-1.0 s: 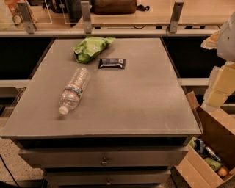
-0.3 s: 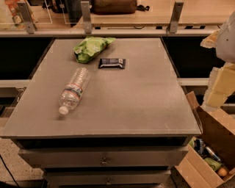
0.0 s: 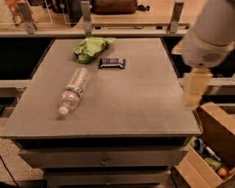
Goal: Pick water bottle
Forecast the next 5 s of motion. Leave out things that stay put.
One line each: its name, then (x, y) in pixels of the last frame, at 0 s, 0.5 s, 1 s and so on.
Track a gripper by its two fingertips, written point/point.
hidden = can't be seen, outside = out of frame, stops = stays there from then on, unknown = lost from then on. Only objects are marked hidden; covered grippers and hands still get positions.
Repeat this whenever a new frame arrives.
clear plastic water bottle: (75, 90) (75, 90) (75, 90) (75, 90) (75, 90) (75, 90) (75, 90) (74, 90) (72, 90) (74, 88) (73, 82)
robot gripper: (189, 108)/(173, 52) (157, 104)/(131, 61) (139, 100)/(108, 61) (137, 98)/(108, 59) (130, 93)/(97, 57) (120, 89)/(81, 58) (106, 90)/(63, 65) (96, 93)/(54, 74) (92, 96)/(60, 87) (88, 93)/(65, 84) (86, 86)/(64, 77)

